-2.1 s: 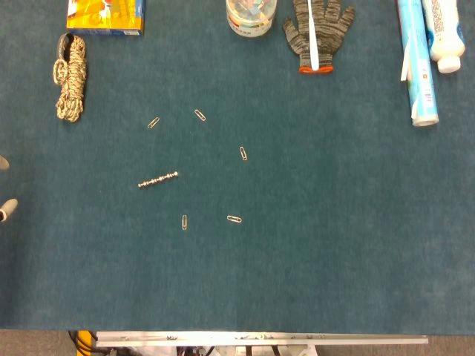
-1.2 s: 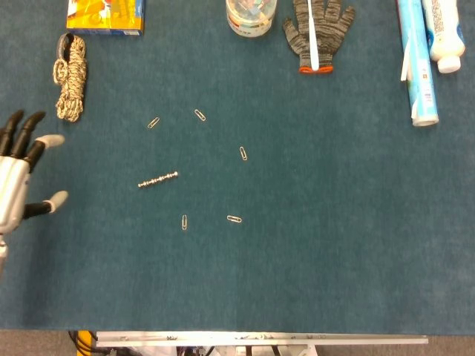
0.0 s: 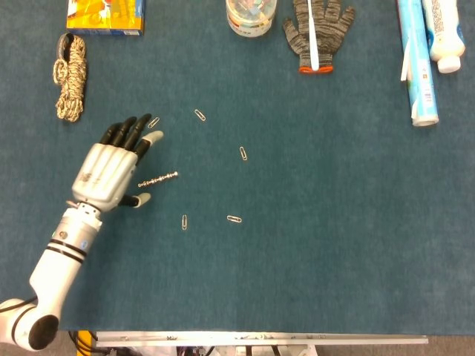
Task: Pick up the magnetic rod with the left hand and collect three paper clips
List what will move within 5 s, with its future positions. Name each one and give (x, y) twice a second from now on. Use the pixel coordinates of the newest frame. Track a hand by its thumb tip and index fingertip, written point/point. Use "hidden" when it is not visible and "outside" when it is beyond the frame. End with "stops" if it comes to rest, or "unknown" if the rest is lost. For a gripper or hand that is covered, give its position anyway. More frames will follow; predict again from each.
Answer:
white five-fingered robot left hand: (148, 196)/(161, 133) (154, 191)/(167, 131) (156, 189)/(168, 131) (149, 181)/(159, 125) (145, 180)/(155, 128) (150, 182)/(161, 147) (154, 178)/(160, 162) (156, 174)/(157, 167) (154, 174)/(159, 161) (154, 178)/(161, 160) (156, 182)/(162, 164)

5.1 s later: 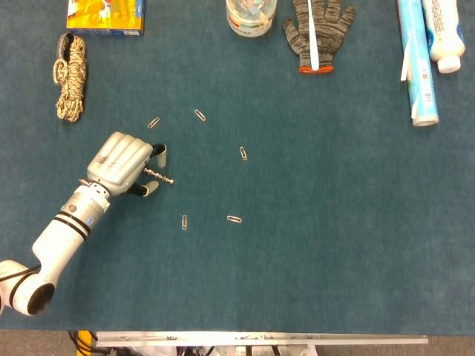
beaded silver magnetic rod: (155, 174) (155, 174) (155, 174) (155, 174) (155, 174) (155, 175) (154, 175) (151, 174) (148, 169) (146, 147) (141, 131)
white five-fingered robot left hand: (157, 183)/(162, 165) (154, 180)/(157, 166) (150, 177)/(152, 165) (146, 177)/(149, 166) (145, 177)/(147, 166) (145, 177)/(147, 167) (144, 175)/(145, 167) (141, 172)/(142, 165) (138, 168)/(140, 160) (136, 146)/(137, 138) (130, 131)/(131, 123)

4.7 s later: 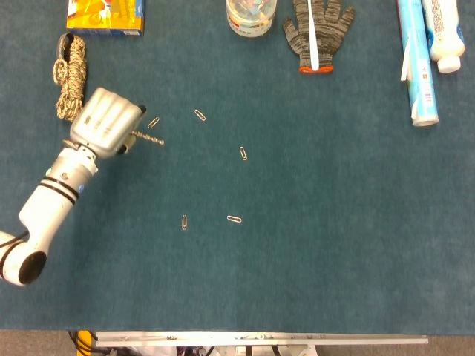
beaded silver magnetic rod: (145, 136) (139, 128) (137, 119) (140, 118) (165, 116) (178, 111) (185, 111) (193, 116) (214, 142) (224, 150) (224, 151)
metal paper clip: (154, 122) (154, 122) (154, 122) (159, 121) (184, 119) (197, 114) (203, 113) (211, 119) (232, 146) (241, 154) (240, 154)
metal paper clip: (200, 115) (200, 115) (200, 115) (200, 115) (200, 115) (200, 115) (200, 115) (206, 121) (226, 147) (236, 155) (234, 156)
white five-fingered robot left hand: (134, 136)/(135, 128) (128, 127)/(128, 119) (126, 120)/(125, 112) (130, 118)/(129, 110) (154, 117)/(154, 109) (168, 112)/(167, 104) (176, 112)/(174, 105) (185, 117)/(184, 109) (205, 142)/(205, 135) (216, 151)/(216, 143) (219, 152)/(219, 145)

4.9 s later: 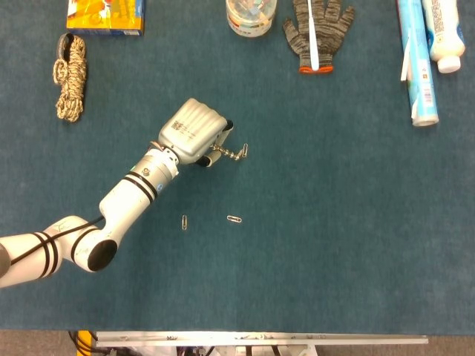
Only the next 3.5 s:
beaded silver magnetic rod: (223, 151) (226, 152) (212, 146) (169, 138) (130, 143) (112, 148) (117, 145) (117, 145)
metal paper clip: (240, 154) (241, 154) (227, 146) (185, 137) (142, 146) (113, 162) stops
metal paper clip: (234, 156) (235, 156) (221, 148) (179, 139) (138, 147) (111, 159) stops
metal paper clip: (245, 151) (244, 150) (227, 144) (185, 136) (143, 147) (114, 165) stops
white five-fingered robot left hand: (219, 152)/(218, 145) (221, 153)/(221, 145) (210, 149)/(208, 141) (169, 143)/(166, 135) (129, 145)/(129, 136) (106, 154)/(109, 136) (89, 149)/(91, 121) (38, 168)/(31, 132)

